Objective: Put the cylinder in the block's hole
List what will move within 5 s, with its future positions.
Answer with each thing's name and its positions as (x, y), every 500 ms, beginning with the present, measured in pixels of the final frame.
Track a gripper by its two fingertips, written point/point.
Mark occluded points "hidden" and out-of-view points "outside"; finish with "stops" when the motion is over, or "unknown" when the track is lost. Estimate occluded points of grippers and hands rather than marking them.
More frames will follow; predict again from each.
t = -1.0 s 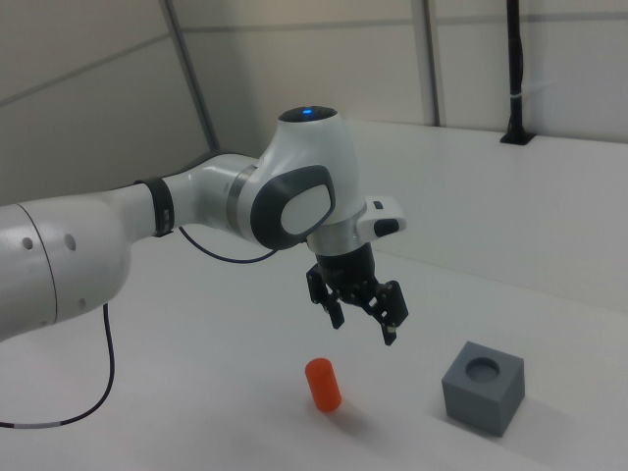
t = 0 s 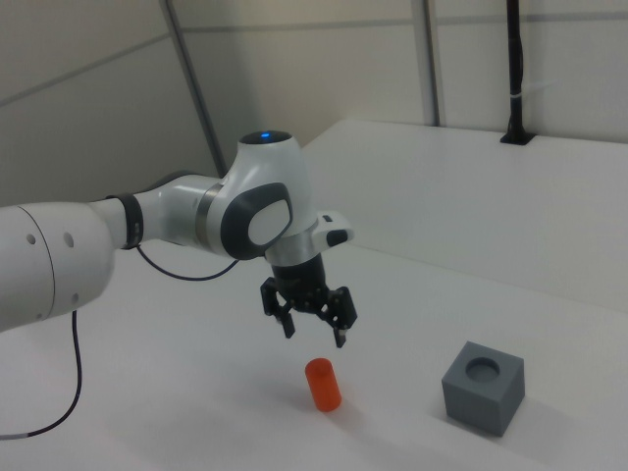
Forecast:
orange cylinder: (323, 385) (323, 385) (327, 379) (344, 351) (384, 343) (436, 346) (484, 349) (483, 352) stops
gripper: (343, 344)/(296, 335) (340, 371)/(293, 367) (336, 380)/(309, 378) (343, 359)/(318, 357) (407, 322)/(381, 312) (463, 331)/(437, 319) (491, 351)/(464, 338) (485, 362)/(458, 349) (490, 366)/(450, 350) (474, 330)/(424, 314) (402, 307)/(358, 291)

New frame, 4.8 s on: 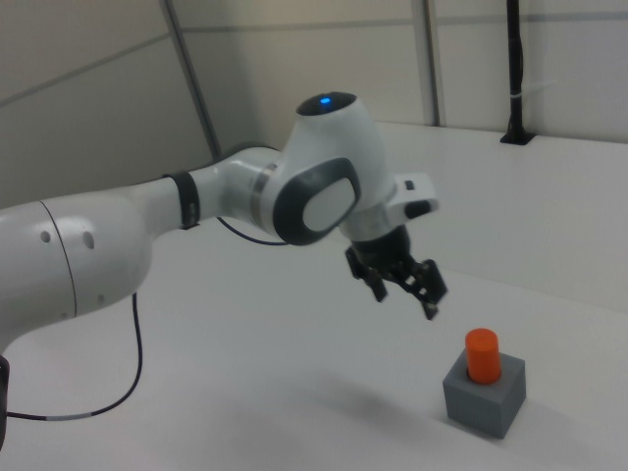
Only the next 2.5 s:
gripper: (431, 315)/(384, 300) (393, 308)/(349, 292) (389, 307)/(345, 292) (382, 307)/(338, 292) (376, 307)/(331, 291) (371, 307)/(327, 292)

